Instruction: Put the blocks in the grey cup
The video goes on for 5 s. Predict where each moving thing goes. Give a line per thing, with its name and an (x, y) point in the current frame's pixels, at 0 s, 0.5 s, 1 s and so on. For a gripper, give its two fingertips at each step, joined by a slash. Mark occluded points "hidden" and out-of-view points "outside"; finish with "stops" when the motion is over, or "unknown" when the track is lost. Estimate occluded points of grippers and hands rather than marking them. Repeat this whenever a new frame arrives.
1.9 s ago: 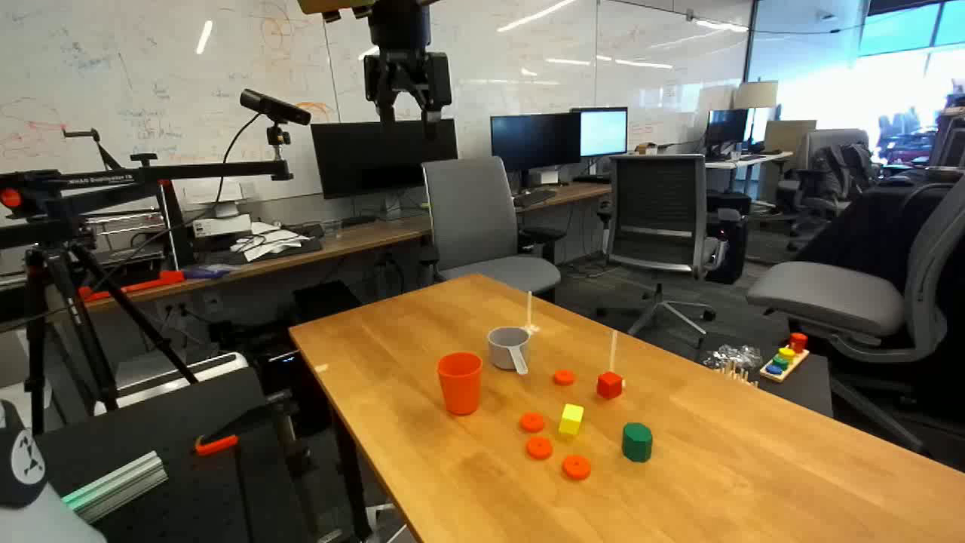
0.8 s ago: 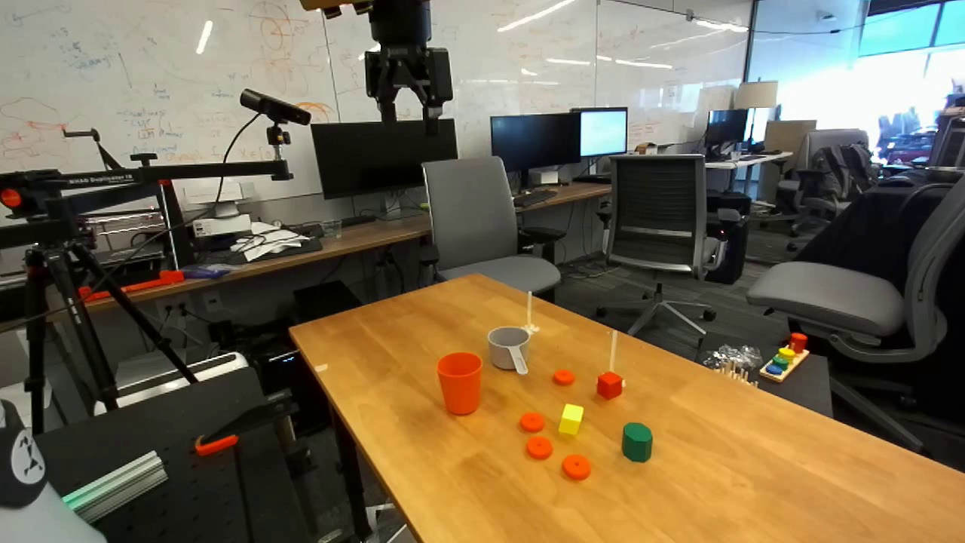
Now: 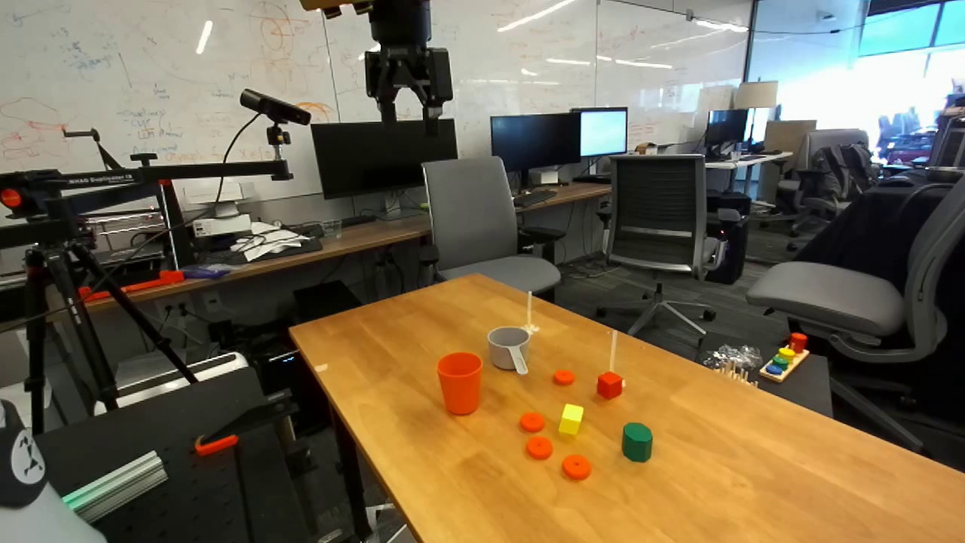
gripper: (432, 135)/(393, 130) (432, 135)/(393, 130) (432, 135)/(393, 130) (432, 138)/(393, 133) (432, 141)/(393, 136) (438, 142)/(398, 137) (494, 84)/(450, 89) (552, 147)/(509, 144) (572, 235)/(534, 221) (570, 247)/(532, 233) (555, 341)/(521, 316)

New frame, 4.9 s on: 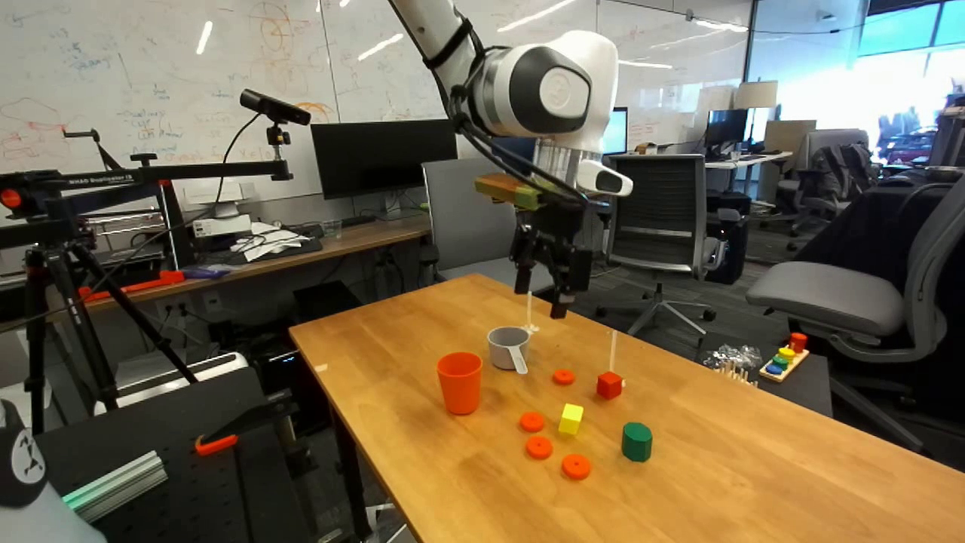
gripper: (558, 318)/(522, 296) (550, 390)/(515, 360) (573, 394)/(534, 369) (594, 387)/(560, 357) (598, 395)/(577, 358) (577, 396)/(568, 357) (561, 391)/(564, 350) (540, 411)/(549, 368) (545, 433)/(559, 389) (559, 421)/(569, 377) (559, 425)/(567, 383)

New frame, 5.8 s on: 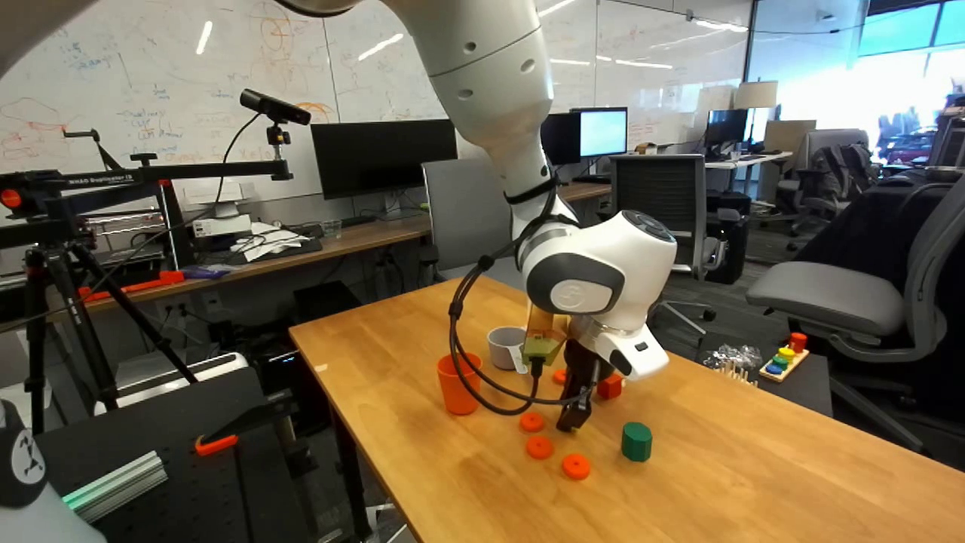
yellow block: (571, 419) hidden hidden hidden hidden hidden hidden hidden hidden hidden (609, 369)
gripper: (562, 429)/(564, 405) (565, 425)/(566, 407) (581, 397)/(579, 379) (603, 356)/(599, 340) (606, 344)/(600, 329) (605, 361)/(599, 346) (603, 375)/(597, 359) (601, 385)/(595, 369) (603, 380)/(596, 364) (607, 382)/(597, 362) (613, 386)/(595, 352)

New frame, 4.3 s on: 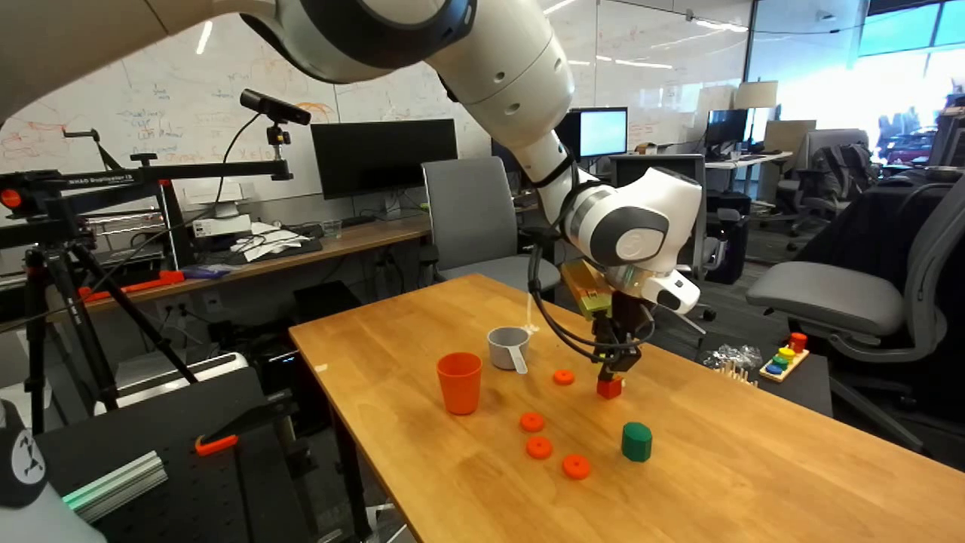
gripper: (604, 380)/(597, 364) (614, 386)/(598, 353) (613, 395)/(590, 364) (634, 394)/(599, 372) (632, 373)/(595, 355) (640, 361)/(602, 343) (626, 367)/(592, 344) (623, 377)/(589, 353) (625, 386)/(591, 361) (621, 400)/(588, 373) (624, 396)/(592, 370)

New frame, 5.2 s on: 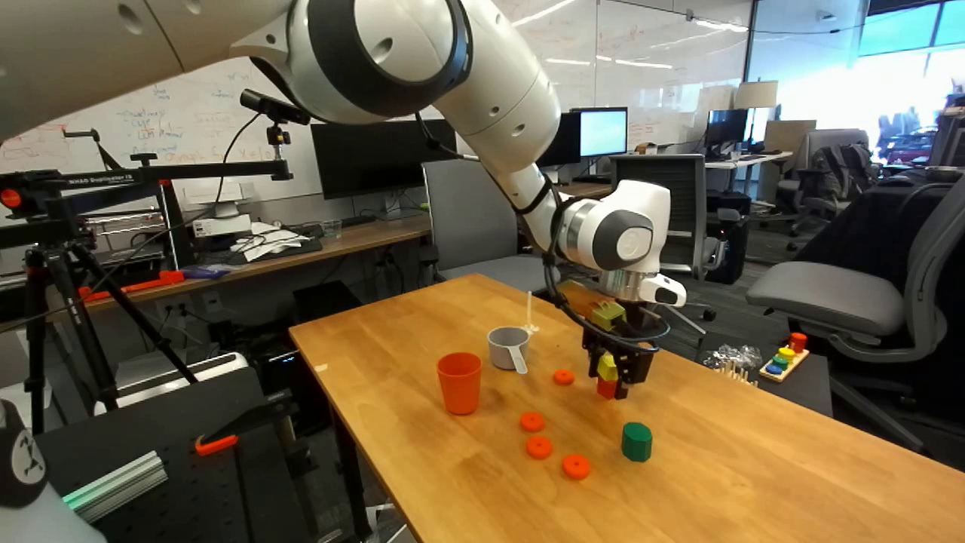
yellow block: (611, 368) (612, 369) (614, 354) (604, 313) (554, 288) (517, 295) (506, 313) (506, 322) (508, 320) (508, 321) (511, 330)
red block: (609, 385) (611, 386) (614, 371) (604, 330) (554, 305) (517, 311) (505, 328) (505, 337) (507, 336) (507, 336) (510, 345)
gripper: (621, 398)/(595, 377) (615, 398)/(602, 388) (619, 383)/(606, 373) (611, 340)/(598, 332) (562, 309)/(549, 302) (514, 318)/(502, 311) (508, 336)/(496, 329) (511, 350)/(499, 342) (511, 339)/(499, 332) (511, 341)/(499, 335) (516, 351)/(504, 345)

